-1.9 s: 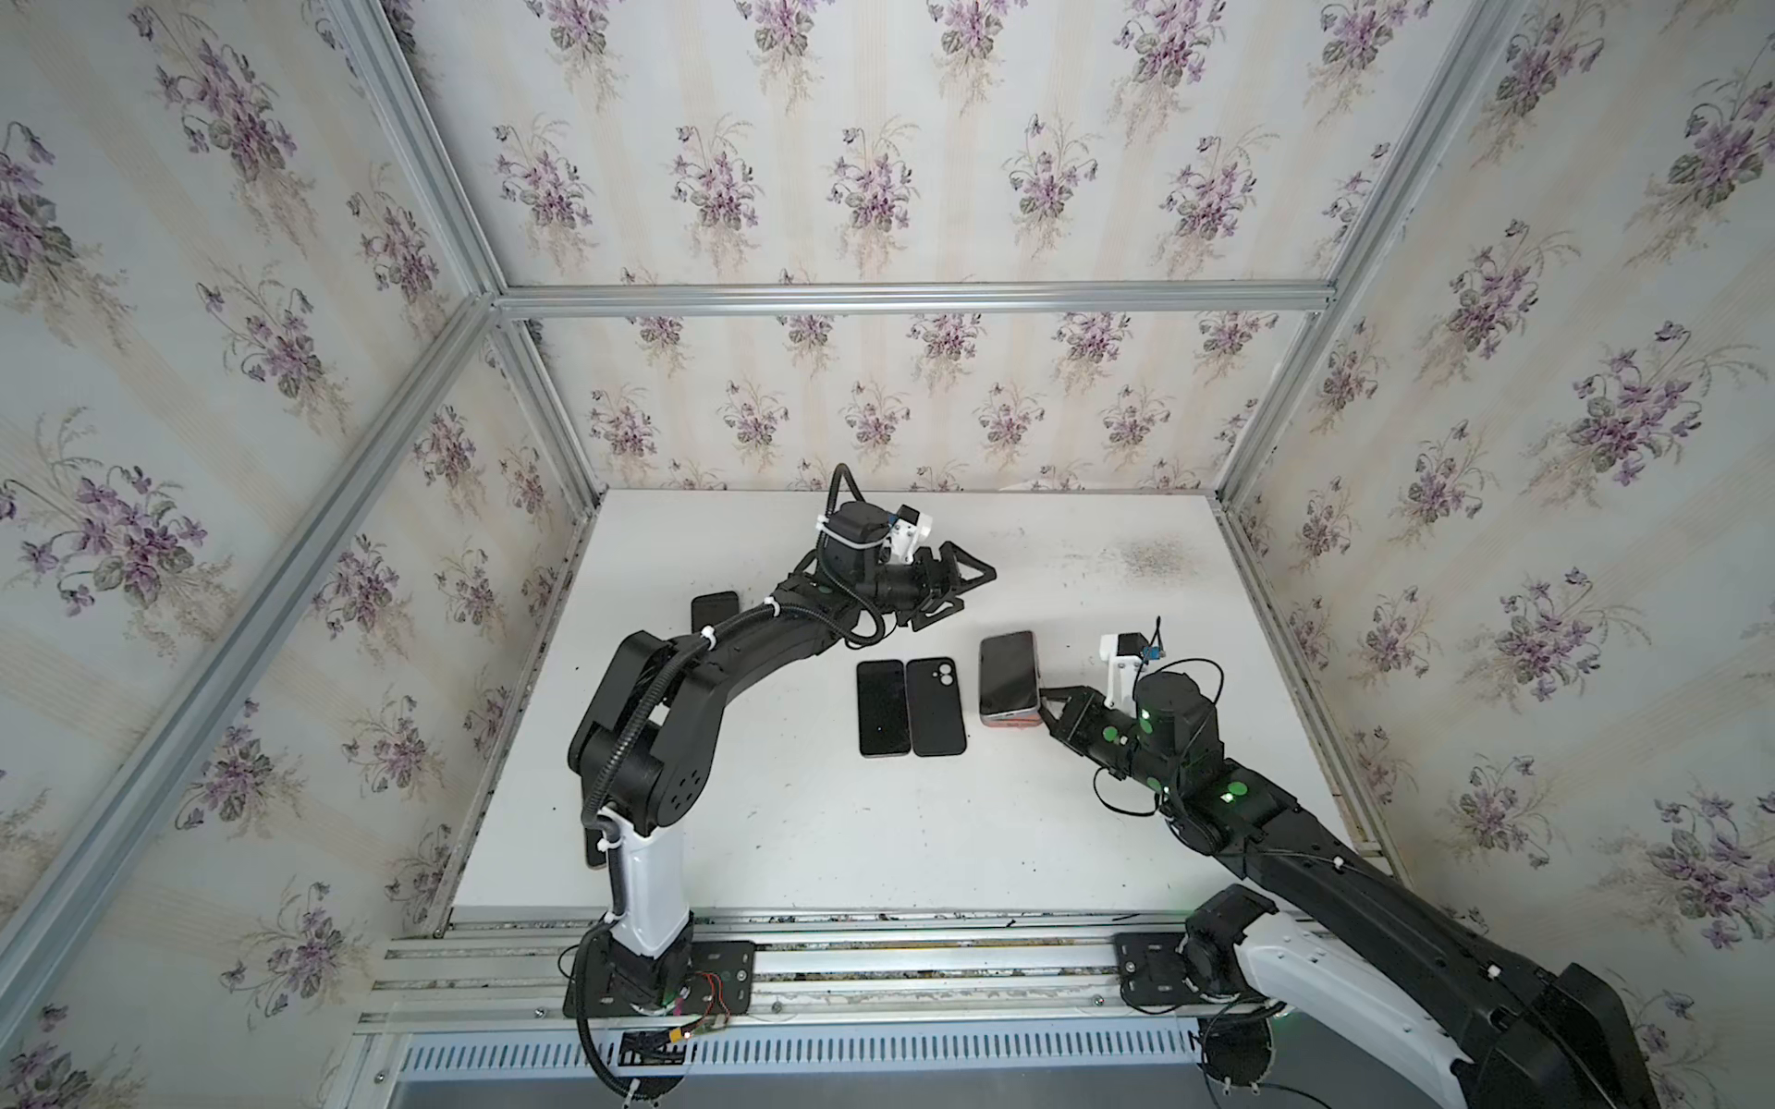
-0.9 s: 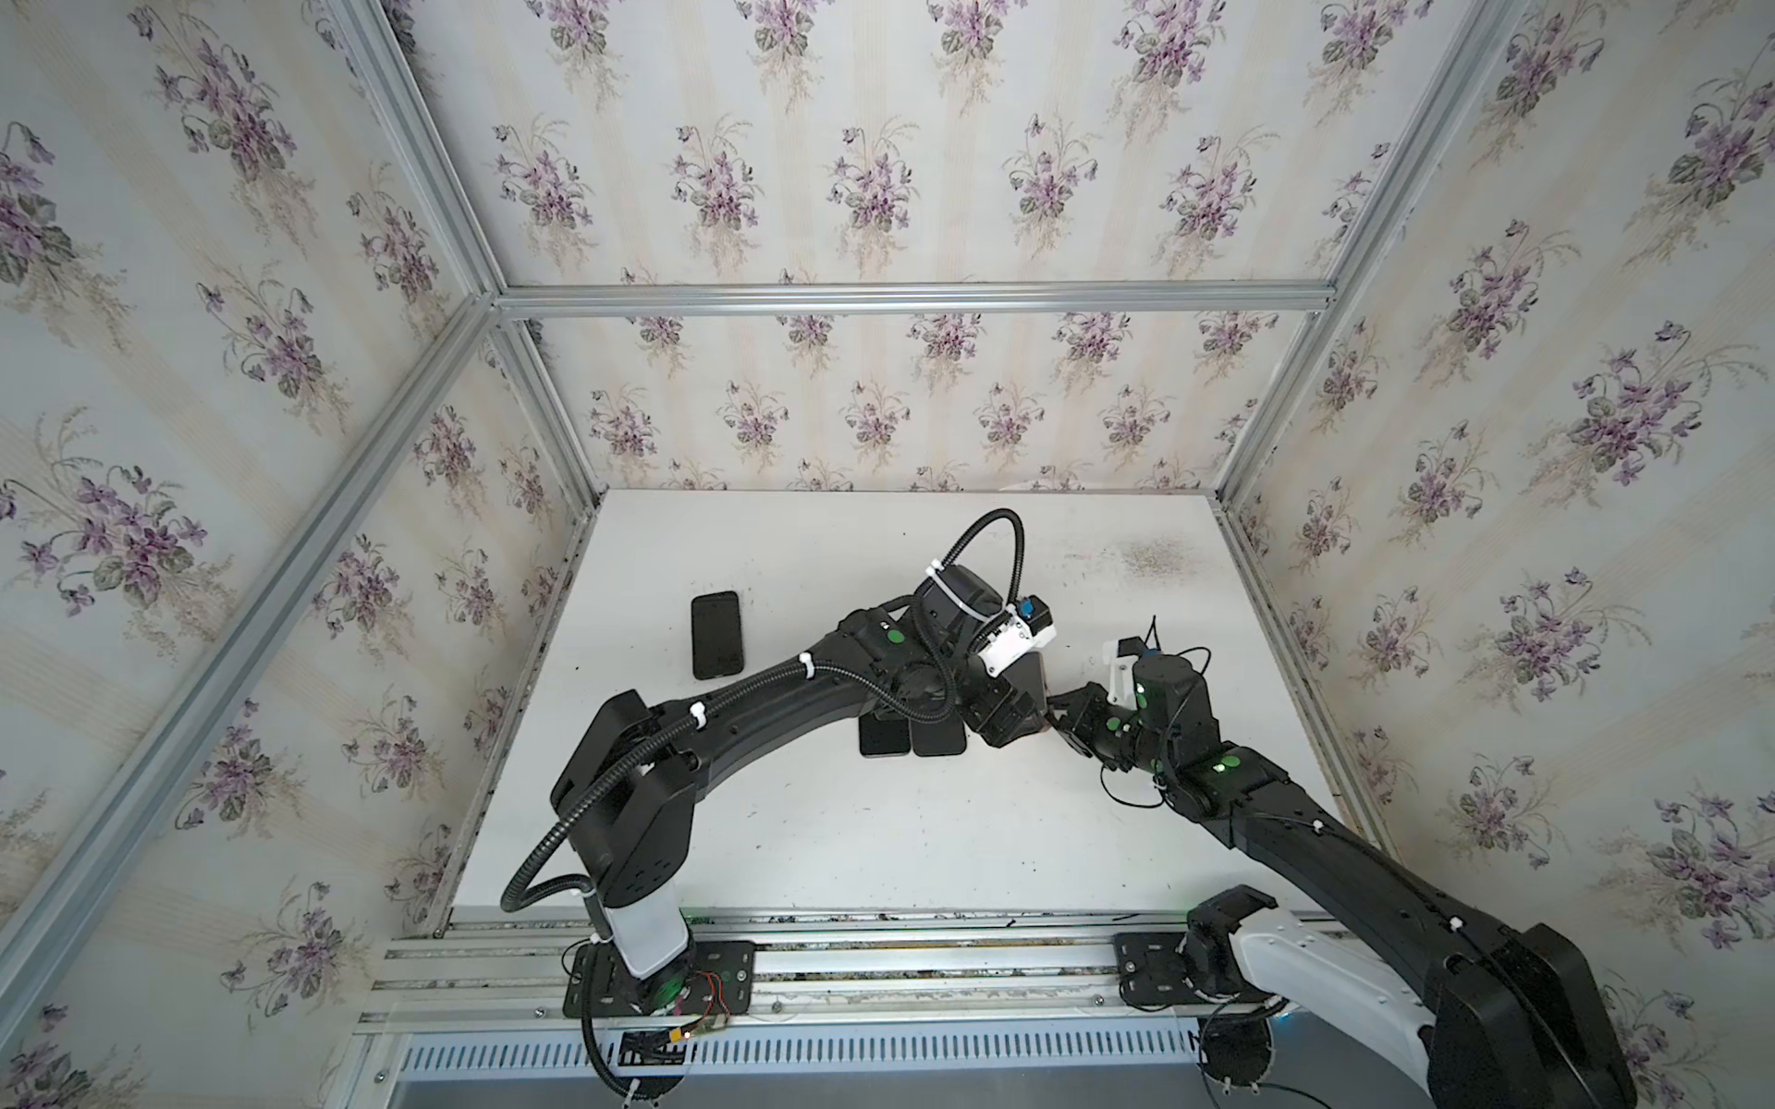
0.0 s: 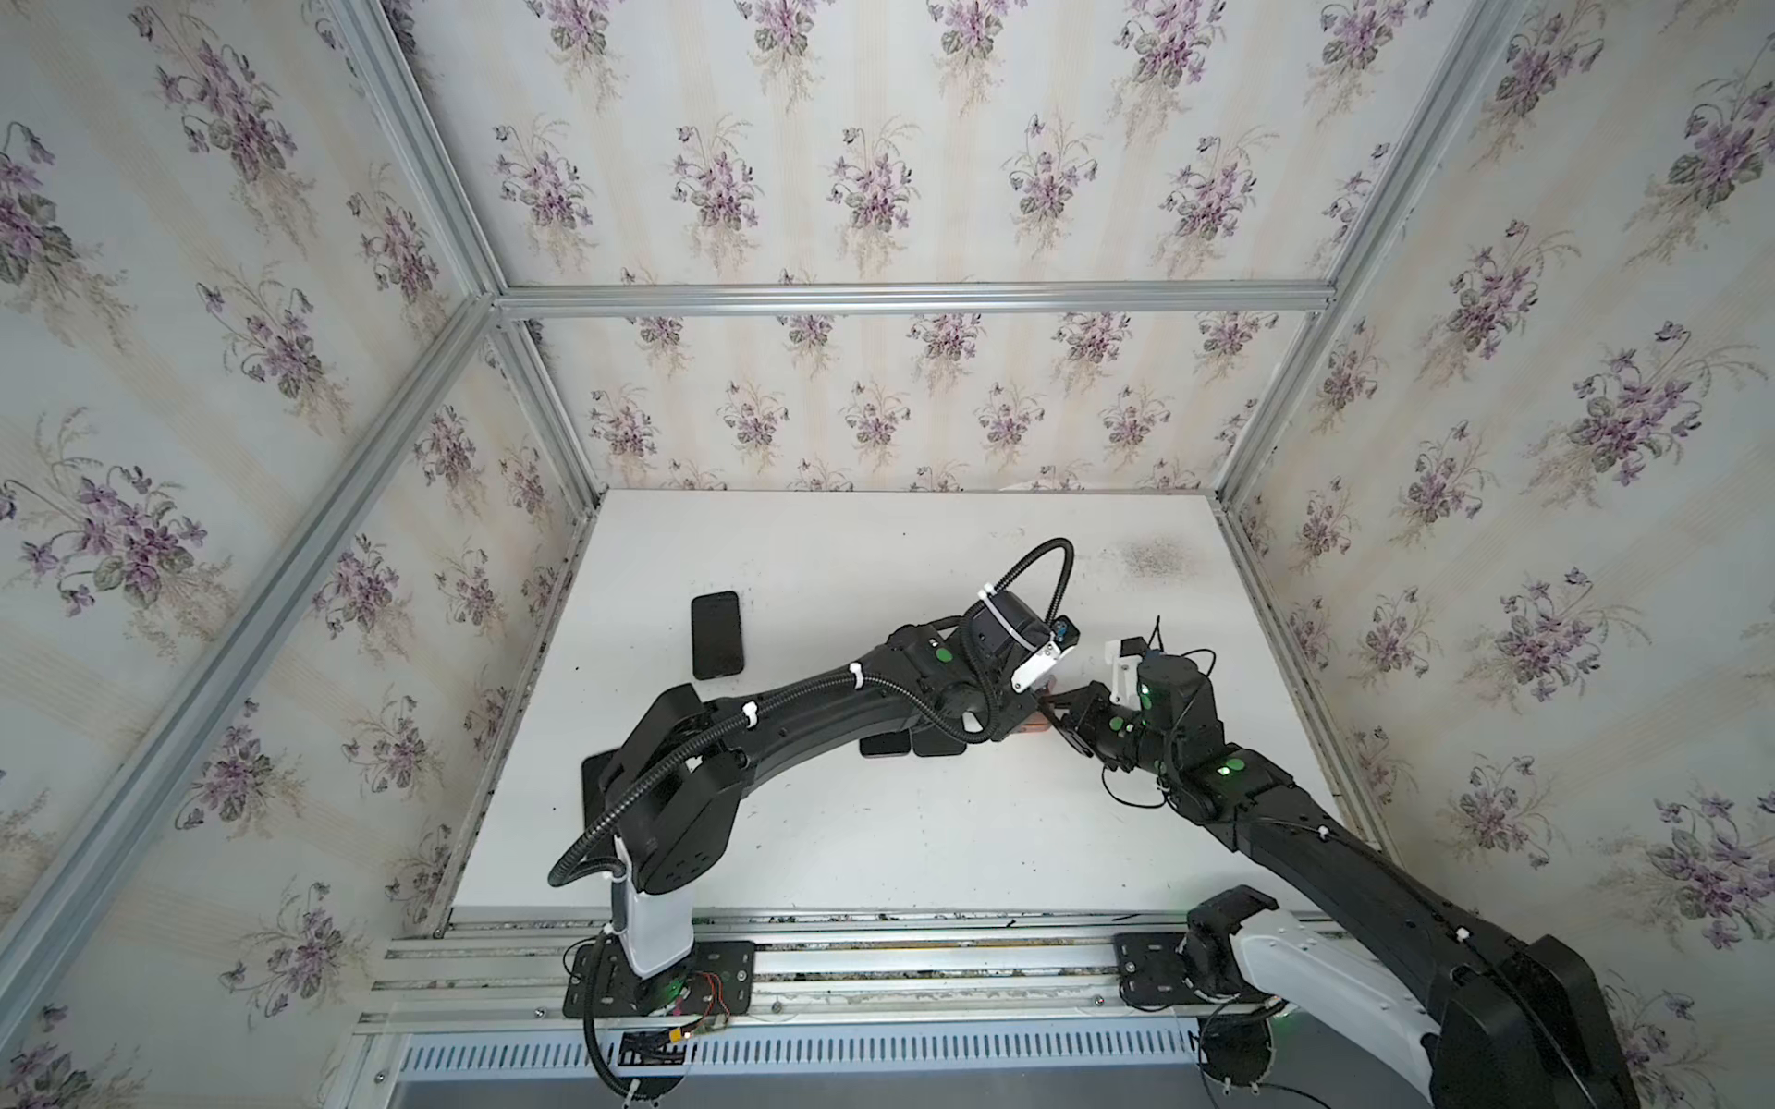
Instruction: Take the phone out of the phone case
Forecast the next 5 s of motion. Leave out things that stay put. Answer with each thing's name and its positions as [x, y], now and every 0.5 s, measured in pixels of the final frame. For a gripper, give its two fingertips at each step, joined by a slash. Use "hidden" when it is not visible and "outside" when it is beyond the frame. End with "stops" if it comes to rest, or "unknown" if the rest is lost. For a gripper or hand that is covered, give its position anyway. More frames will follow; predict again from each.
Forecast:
pink phone case: [1026, 699] [1026, 701] [1033, 709] [1061, 707] hidden hidden [1054, 719] [1054, 721] [1059, 719] [1064, 705] [1050, 686]
robot's left gripper: [1010, 686]/[1023, 704] [1013, 694]/[1017, 699] [992, 676]/[996, 681] [988, 685]/[991, 690] [1002, 695]/[1004, 700] [1000, 701]/[1002, 706] [1002, 705]/[1004, 713] [999, 708]/[1003, 718] [996, 719]/[1004, 741] [983, 693]/[1004, 748] [909, 666]/[961, 720]
robot's right gripper: [1038, 703]/[1040, 705] [1037, 703]/[1040, 705] [1052, 727]/[1055, 729] [1083, 719]/[1086, 722] [1086, 721]/[1089, 724] [1083, 731]/[1086, 734] [1089, 739]/[1092, 741] [1088, 744]/[1092, 747] [1094, 745]/[1097, 748] [1090, 719]/[1093, 722] [1077, 697]/[1080, 699]

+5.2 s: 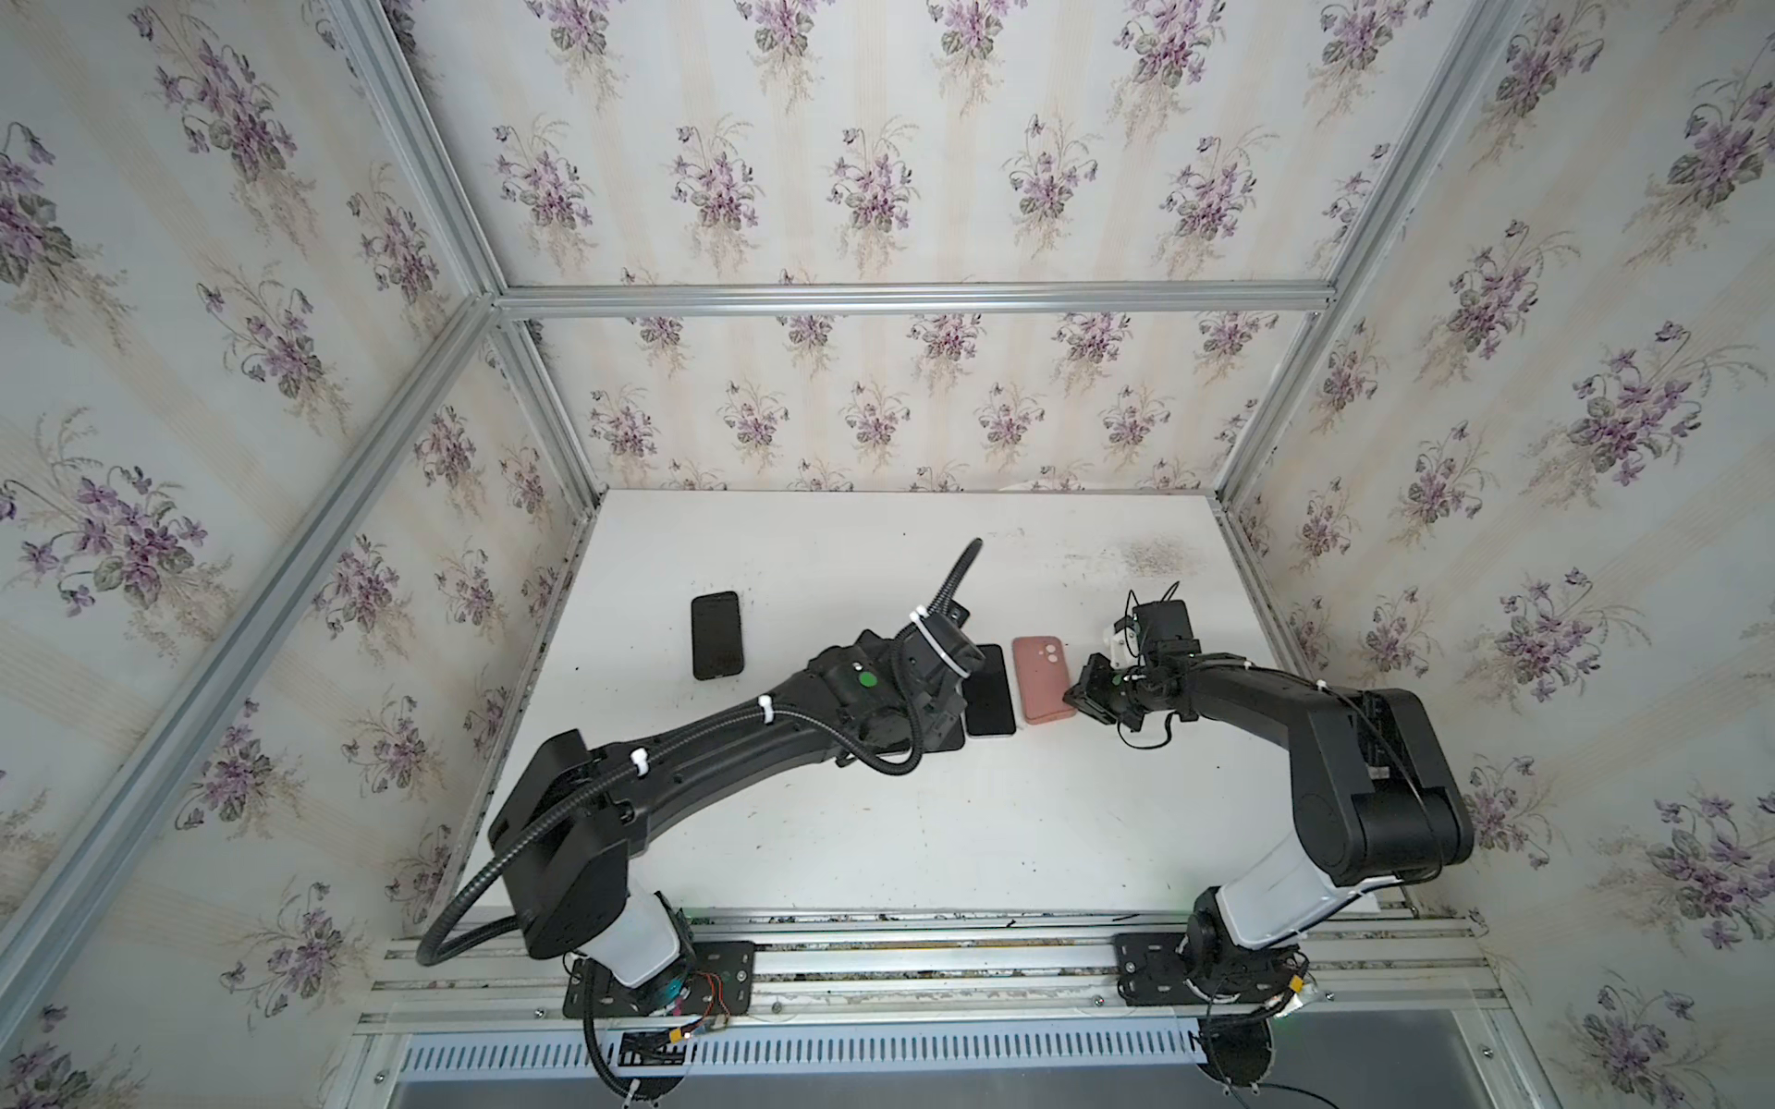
black phone with dark screen: [879, 707] [876, 707] [857, 710] [835, 713] stops
black phone case: [932, 701] [926, 704] [907, 707] [887, 710] stops
smaller black phone: [985, 688] [973, 688] [957, 693] [937, 696] stops
pink phone case: [1043, 679] [1023, 679] [1007, 690] [987, 696] stops
robot's left gripper: [874, 657]/[935, 701] [797, 630]/[870, 652] [778, 628]/[851, 643] [751, 640]/[826, 645] [706, 645]/[777, 634] [678, 643]/[744, 629] [682, 638]/[745, 626] stops
robot's right gripper: [1064, 699]/[1067, 701] [1045, 702]/[1048, 704] [1030, 716]/[1033, 717] [1008, 722]/[1015, 726] [999, 716]/[1048, 734] [1012, 699]/[1070, 714] [974, 678]/[1030, 695] [959, 662]/[1014, 680] [959, 654]/[1011, 672] stops

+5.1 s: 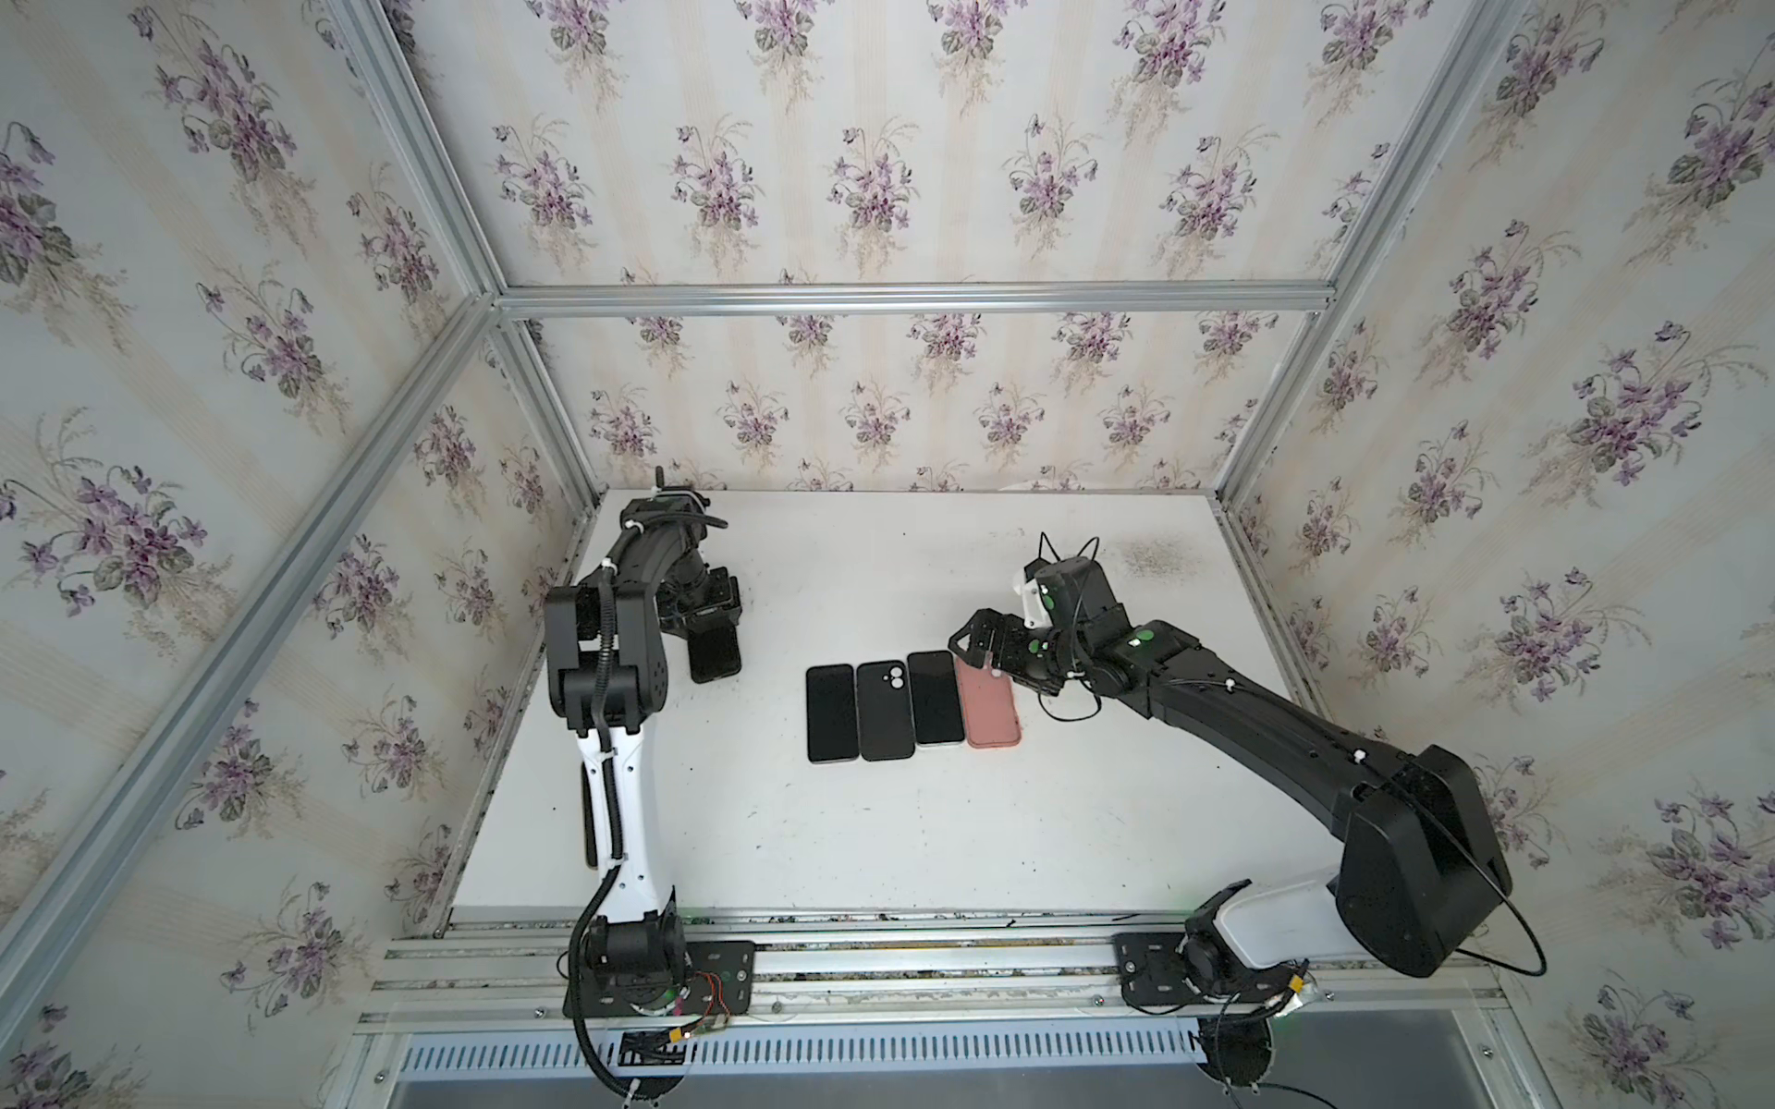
black phone in pale-edged case: [713, 638] [721, 640] [741, 638] [807, 615] [841, 614] [855, 611] [910, 596] [960, 585] [954, 593] [944, 582] [932, 559]
robot's left gripper: [692, 634]/[736, 622] [699, 636]/[743, 621] [718, 627]/[762, 610] [785, 597]/[829, 582] [819, 595]/[864, 581] [835, 592]/[881, 580] [831, 535]/[887, 516] [852, 503]/[897, 526] [884, 544]/[912, 587] [910, 558]/[923, 584] [923, 576]/[924, 580]
robot's right gripper: [950, 644]/[1001, 664] [944, 650]/[993, 671] [889, 652]/[932, 665] [855, 646]/[887, 653] [853, 640]/[875, 645] [855, 633]/[858, 634] [895, 629]/[900, 630] [976, 609]/[980, 605] [963, 626]/[964, 620] [950, 648]/[950, 642] [948, 659]/[948, 653]

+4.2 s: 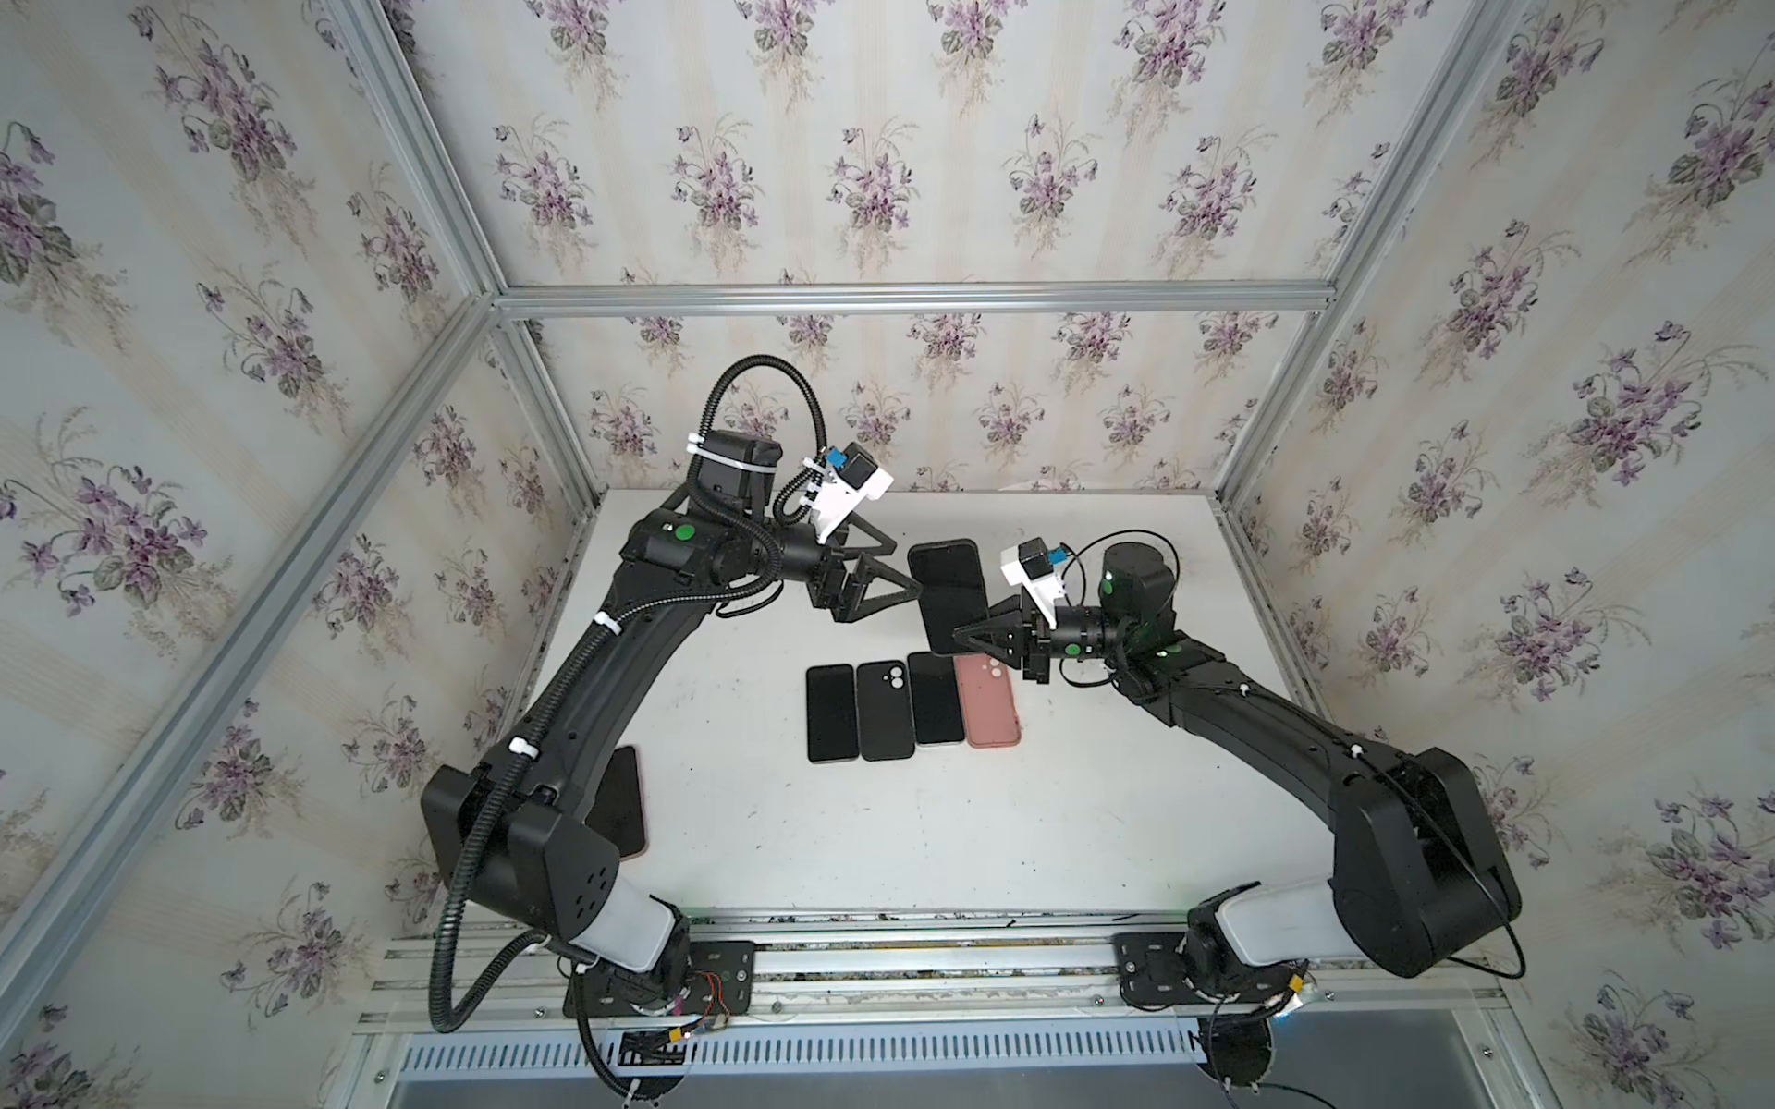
black phone in pale-edged case: [951, 596] [939, 573] [927, 550] [915, 527] [912, 479] [918, 465] [920, 464] [925, 466] [929, 474] [925, 499] [916, 549]
robot's left gripper: [897, 547]/[919, 589] [918, 568]/[924, 581] [923, 577]/[925, 581] [880, 482]/[883, 483] [856, 443]/[856, 438] [860, 450]/[860, 444] [863, 452]/[862, 447] [865, 450]/[865, 445] [873, 463]/[873, 458] [882, 465]/[882, 458] [883, 478]/[886, 478]
robot's right gripper: [957, 635]/[957, 629] [948, 653]/[948, 647] [948, 660]/[948, 653] [957, 609]/[972, 588] [964, 542]/[973, 543] [963, 510]/[966, 514] [946, 510]/[947, 512] [947, 516]/[947, 517] [944, 540]/[947, 534] [974, 548]/[1001, 525] [1031, 590]/[1060, 549]

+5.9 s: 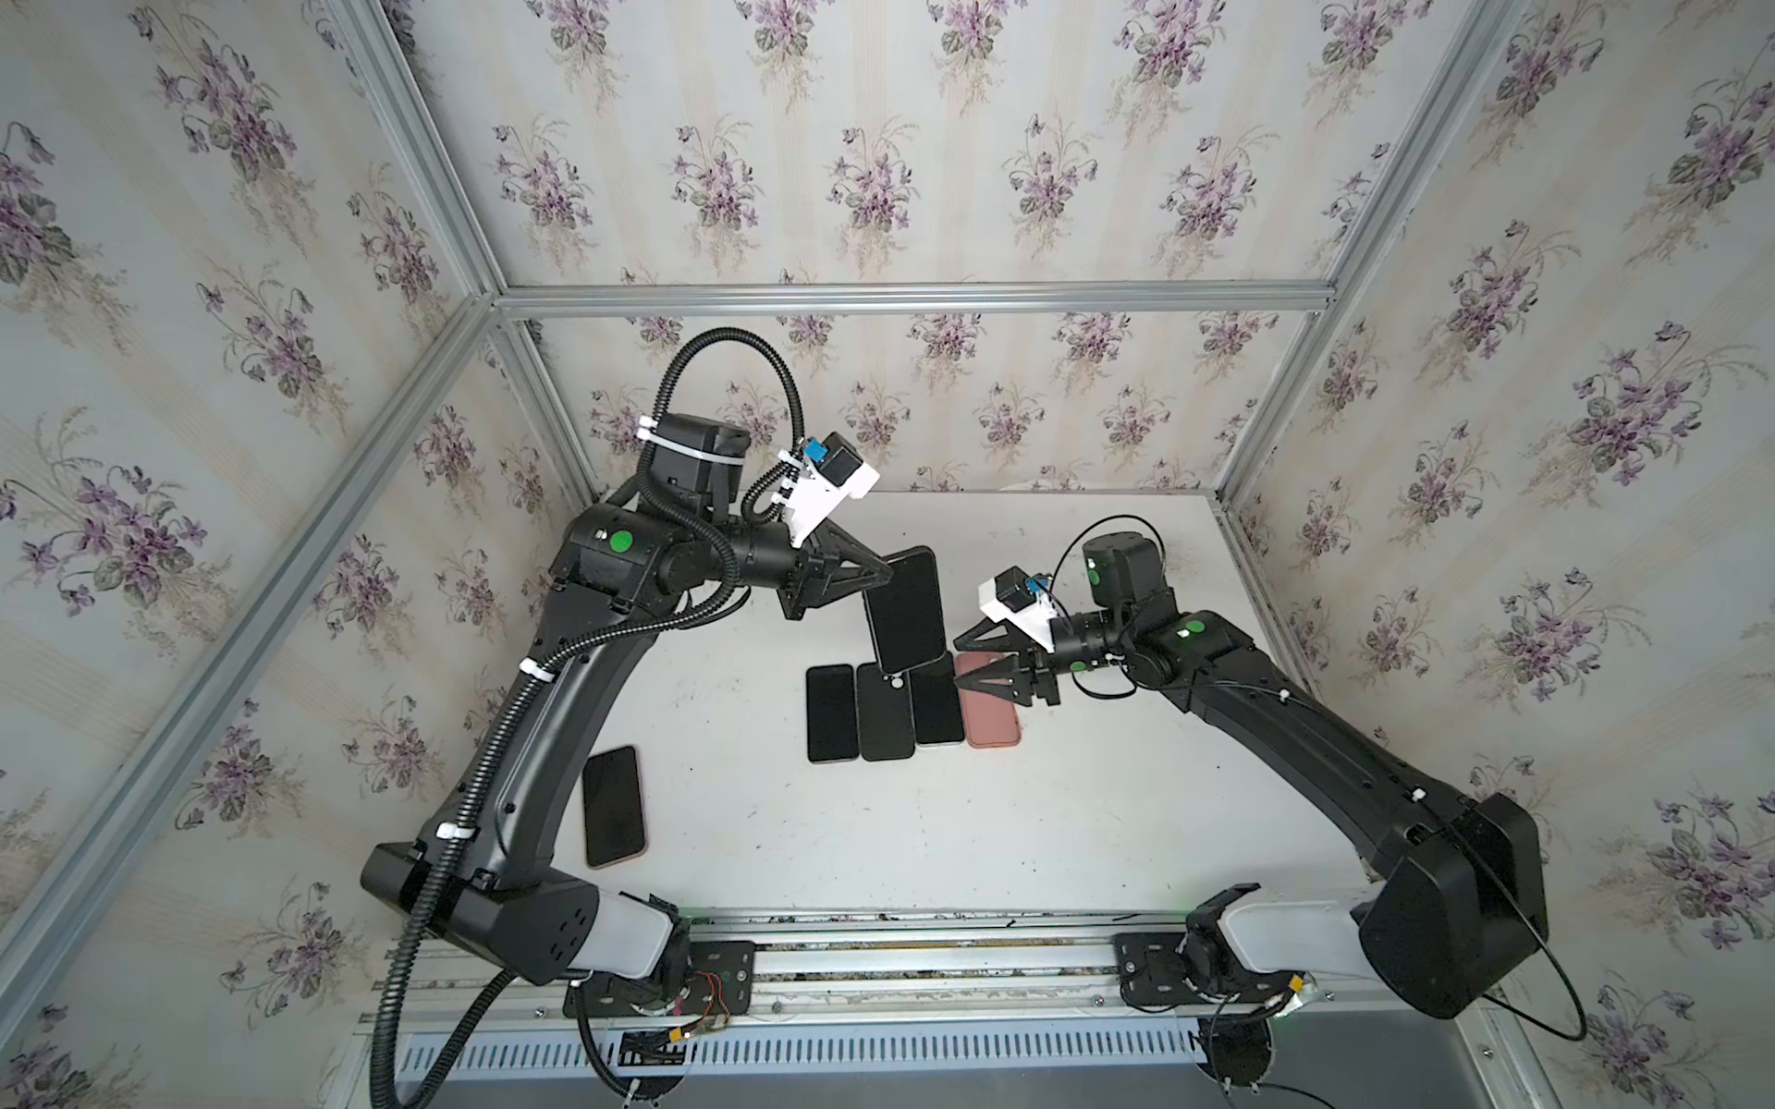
black phone in pale-edged case: [904, 610] [904, 610] [906, 612] [907, 613] [914, 608] [921, 599] [922, 564] [924, 533] stops
robot's left gripper: [886, 565]/[889, 571] [888, 565]/[891, 570] [889, 564]/[892, 569] [892, 565]/[895, 571] [922, 547]/[924, 550] [930, 544]/[932, 544] [896, 498]/[898, 496] [897, 467]/[897, 463] stops
robot's right gripper: [957, 683]/[956, 646] [944, 672]/[942, 646] [938, 665]/[937, 652] [933, 670]/[932, 662] [926, 678]/[926, 668] [928, 645]/[929, 637] [967, 650]/[991, 611] [970, 612]/[984, 593] [957, 601]/[966, 584] stops

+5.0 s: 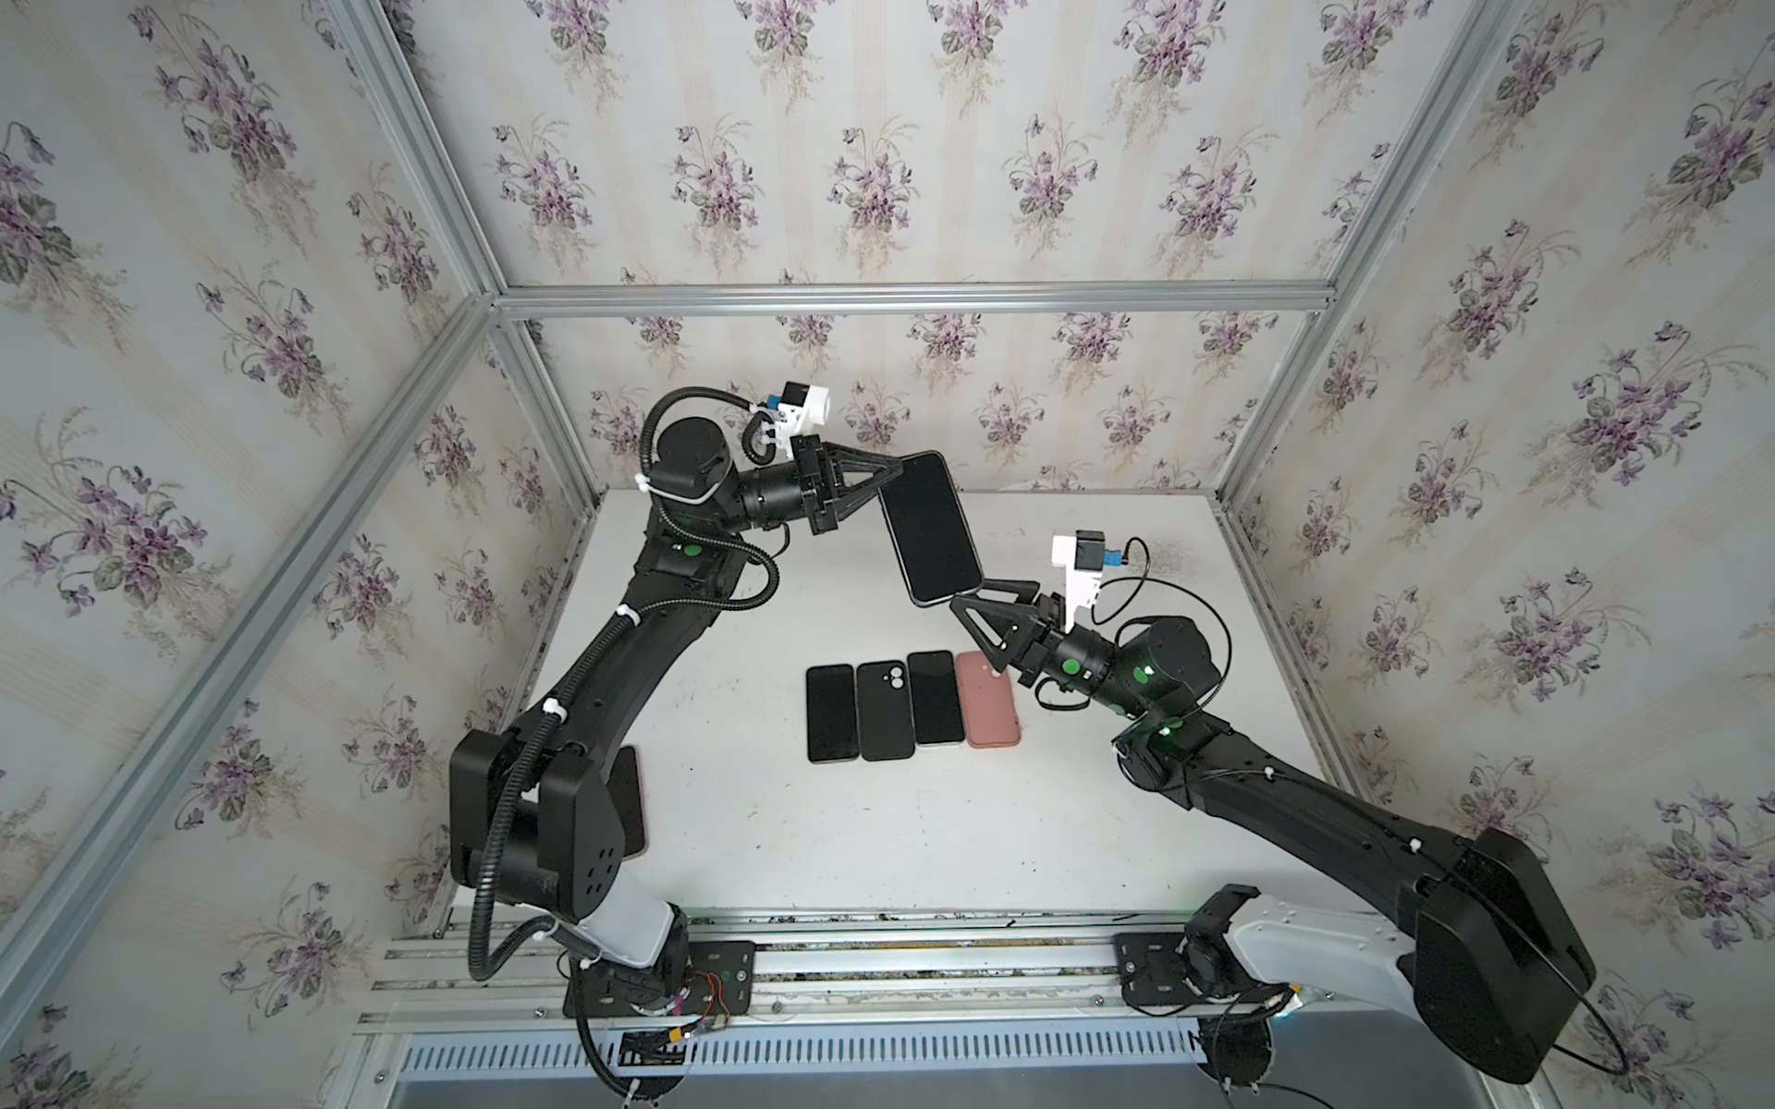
black phone in pale-edged case: [929, 527] [930, 526] [931, 524] [931, 529] [930, 539] [929, 549] [932, 574] [935, 602] [951, 640] [947, 650] [943, 654]
robot's left gripper: [900, 469]/[900, 465] [900, 469]/[900, 465] [900, 468]/[900, 464] [899, 472]/[899, 467] [899, 477]/[899, 474] [901, 492]/[901, 488] [903, 518]/[904, 511] [898, 552]/[905, 521] [894, 590]/[927, 573] [928, 640]/[967, 664] [928, 651]/[966, 683]
robot's right gripper: [952, 602]/[959, 584] [948, 604]/[956, 586] [948, 603]/[957, 585] [954, 597]/[964, 582] [960, 585]/[967, 575] [965, 588]/[967, 584] [964, 605]/[964, 605] [967, 629]/[968, 630] [973, 652]/[974, 653] stops

